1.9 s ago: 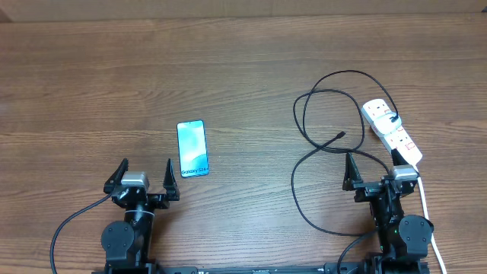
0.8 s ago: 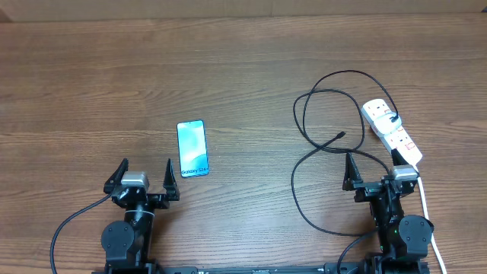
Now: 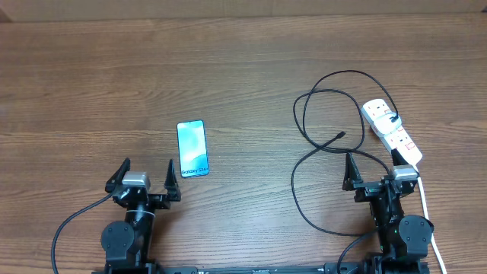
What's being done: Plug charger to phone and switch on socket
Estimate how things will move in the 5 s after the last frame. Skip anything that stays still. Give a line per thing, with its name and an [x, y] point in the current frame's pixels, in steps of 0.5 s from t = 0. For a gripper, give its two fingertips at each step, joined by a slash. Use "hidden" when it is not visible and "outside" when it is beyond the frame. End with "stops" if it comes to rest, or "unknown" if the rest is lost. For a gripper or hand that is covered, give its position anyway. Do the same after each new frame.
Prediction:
robot's left gripper: [130, 160]/[171, 161] [134, 155]/[176, 161] [136, 127]/[177, 126] [173, 122]/[212, 119] [173, 138]/[209, 133] [172, 146]/[207, 141] [175, 149]/[209, 145] [176, 154]/[209, 150] [177, 151]/[210, 146] stops

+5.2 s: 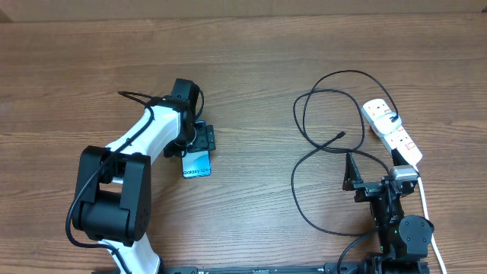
blue-screen Galaxy smartphone: [195, 149] [195, 149] [195, 149] [195, 149] [194, 154] [202, 161] [210, 159] [221, 151] [238, 142] [256, 133] [261, 128]
robot's left gripper: [181, 152]/[210, 147] [180, 153]/[209, 148] [180, 154]/[209, 150] [181, 155]/[209, 152] [182, 156]/[208, 154] [189, 171]/[214, 168] [200, 159]/[224, 154] [215, 162]/[238, 154] [246, 157]/[262, 141] [259, 141]/[265, 118] [256, 136]/[261, 112]

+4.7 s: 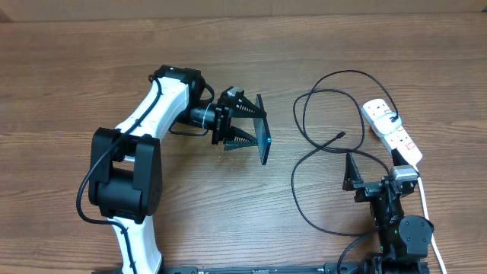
blue-screen Galaxy smartphone: [263, 129] [260, 128] [258, 126] [258, 126] [258, 126] [258, 126] [258, 126] [258, 126] [258, 126] [258, 126] [252, 123]
robot's right gripper: [350, 154]/[392, 150] [350, 154]/[392, 150] [350, 154]/[391, 149] [312, 188]/[328, 170] [330, 165]/[358, 159] [282, 159]/[304, 138] [245, 145]/[282, 133] [248, 135]/[284, 129] [250, 140]/[269, 137] [254, 141]/[262, 139] [260, 139]/[261, 139]

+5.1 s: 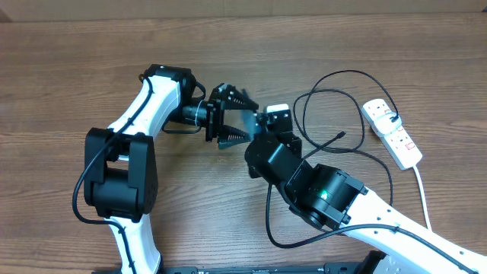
blue-screen Galaxy smartphone: [251, 123] [299, 108] [294, 94] [263, 95] [231, 113] [215, 124] [212, 122] [209, 120] [204, 117] [196, 136] [204, 140]
robot's left gripper: [254, 137]/[258, 106] [228, 118]/[232, 89] [147, 115]/[163, 104] [138, 131]/[153, 118] [198, 143]/[199, 120] [209, 136]/[208, 116] [212, 121]/[211, 107] [217, 117]/[216, 116] [209, 114]/[209, 114] [195, 139]/[195, 138] [212, 141]/[213, 141]
robot's right gripper: [259, 138]/[259, 138] [285, 122]/[285, 122] [302, 102]/[302, 102] [270, 104]/[270, 104] [239, 120]/[239, 120] [223, 131]/[223, 131] [219, 127]/[219, 127] [217, 127]/[217, 127] [217, 125]/[219, 139] [273, 119]/[290, 134] [334, 119]/[346, 132]

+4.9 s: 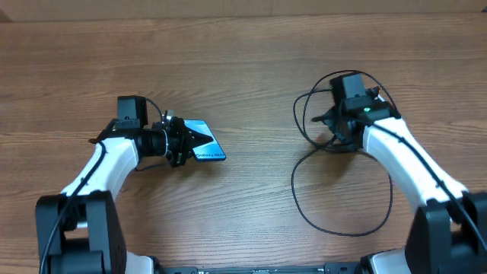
blue-screen Galaxy smartphone: [204, 140] [206, 140] [208, 141] [208, 141] [208, 141] [206, 135] [195, 110] [199, 101] [206, 95] [211, 89] [212, 87]
black charging cable: [339, 146] [339, 146] [339, 146] [339, 146] [339, 146] [337, 148] [332, 151] [322, 152] [316, 150] stops
robot's left gripper: [211, 141]/[211, 140] [217, 142]/[217, 141] [217, 141]/[217, 140] [217, 141]/[217, 140] [218, 141]/[218, 140] [218, 145]/[218, 144] [207, 102]/[207, 102] [211, 102]/[211, 102] [216, 94]/[216, 93] [223, 87]/[223, 87] [223, 85]/[223, 85]
robot's right gripper: [333, 119]/[346, 133] [330, 134]/[340, 143] [329, 131]/[337, 138] [328, 136]/[335, 143] [322, 138]/[328, 144] [326, 139]/[326, 139] [301, 140]/[301, 140] [246, 166]/[246, 166] [229, 159]/[229, 159] [229, 152]/[229, 152] [226, 151]/[226, 151]

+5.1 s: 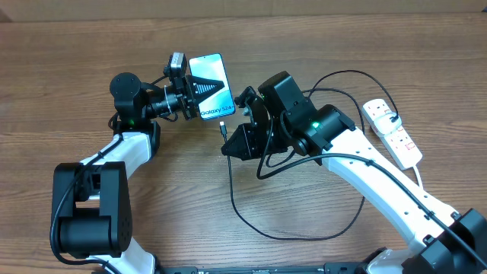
blue-screen Galaxy smartphone: [212, 87] [216, 88] [216, 89] [216, 91] [216, 90] [217, 90] [219, 91] [220, 91] [222, 92] [219, 90] [218, 83]
robot's left gripper: [224, 85]/[223, 85] [227, 87]/[227, 86] [228, 90]/[228, 89] [228, 90]/[228, 90] [228, 89]/[228, 89] [228, 90]/[228, 89] [234, 95]/[234, 95] [234, 94]/[234, 94] [234, 94]/[234, 94] [231, 93]/[231, 92] [230, 84]/[230, 84]
robot's right gripper: [226, 151]/[226, 151] [225, 150]/[225, 150] [225, 150]/[225, 150] [229, 149]/[229, 149] [226, 147]/[226, 147] [223, 139]/[223, 139] [226, 147]/[240, 145] [223, 161]/[242, 155] [231, 143]/[236, 142] [227, 140]/[227, 140] [219, 131]/[219, 131]

